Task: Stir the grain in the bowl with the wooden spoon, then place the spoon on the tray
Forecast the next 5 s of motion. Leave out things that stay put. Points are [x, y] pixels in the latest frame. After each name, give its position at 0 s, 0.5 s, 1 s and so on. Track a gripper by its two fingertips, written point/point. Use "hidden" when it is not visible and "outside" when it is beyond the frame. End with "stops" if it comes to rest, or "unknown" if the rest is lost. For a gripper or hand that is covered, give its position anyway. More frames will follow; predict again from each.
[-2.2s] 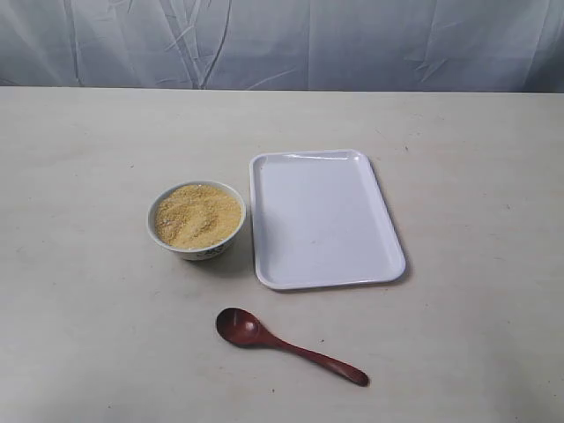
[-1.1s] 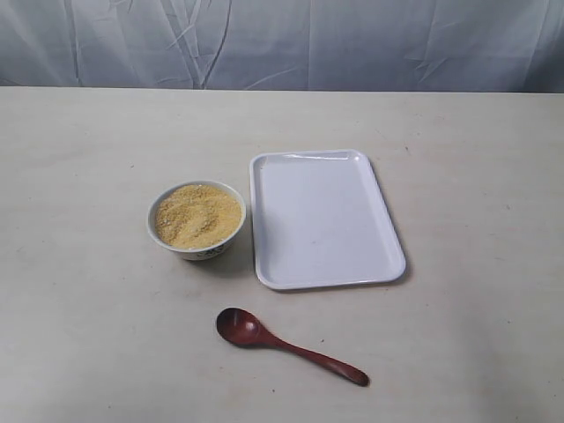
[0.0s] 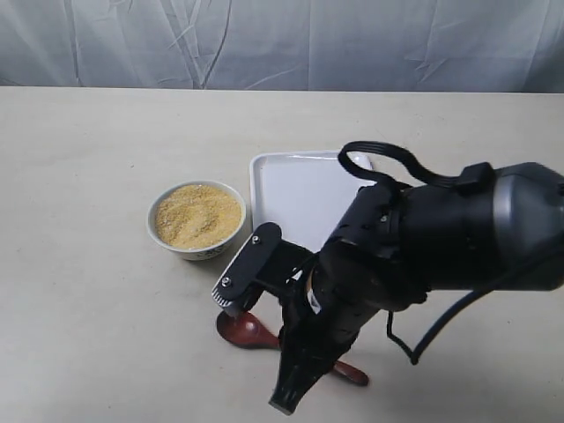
dark red wooden spoon: [284, 345] [287, 341] [268, 283] [232, 208] [226, 212] [221, 217] [217, 218] [216, 218] [215, 218] [214, 214] [213, 213]
robot's right gripper: [293, 356]/[305, 329] [303, 370]/[314, 348] [276, 302]/[283, 289] [248, 225]/[251, 214] [244, 228]/[246, 214] [233, 231]/[244, 198] [190, 214]/[220, 194] [250, 211]/[268, 229] [253, 218]/[266, 239] [265, 198]/[275, 220] [255, 194]/[264, 217]

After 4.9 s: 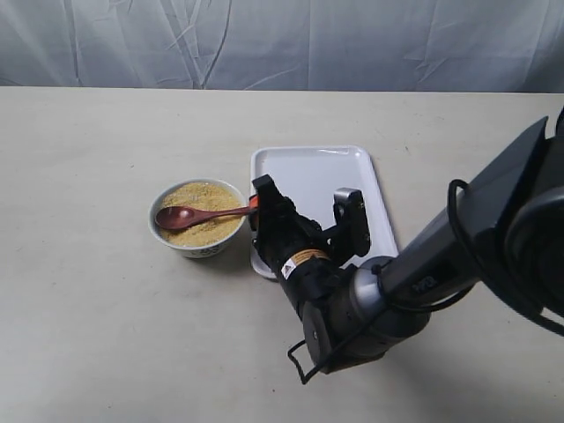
dark red wooden spoon: [212, 213] [214, 214] [214, 188] [214, 162] [215, 173] [204, 180] [199, 172] [216, 181] [208, 193] [207, 196] [197, 177]
robot's right gripper: [257, 196]/[266, 219] [262, 196]/[264, 202] [270, 179]/[272, 185] [228, 108]/[236, 110] [213, 128]/[221, 127] [200, 152]/[208, 150] [192, 122]/[202, 121] [212, 148]/[221, 145] [192, 137]/[201, 135] [200, 158]/[209, 155] [182, 135]/[191, 132]

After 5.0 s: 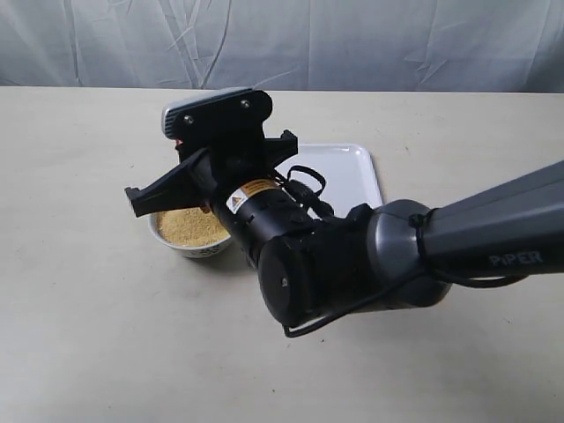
dark red wooden spoon: [197, 177] [259, 161] [335, 184] [314, 201] [316, 211] stops
robot's right gripper: [182, 135]/[191, 132] [256, 93]/[265, 92] [343, 111]/[348, 113] [313, 163]/[317, 166] [316, 165]/[341, 183] [381, 178]/[418, 186] [476, 183]/[477, 183] outside outside outside outside

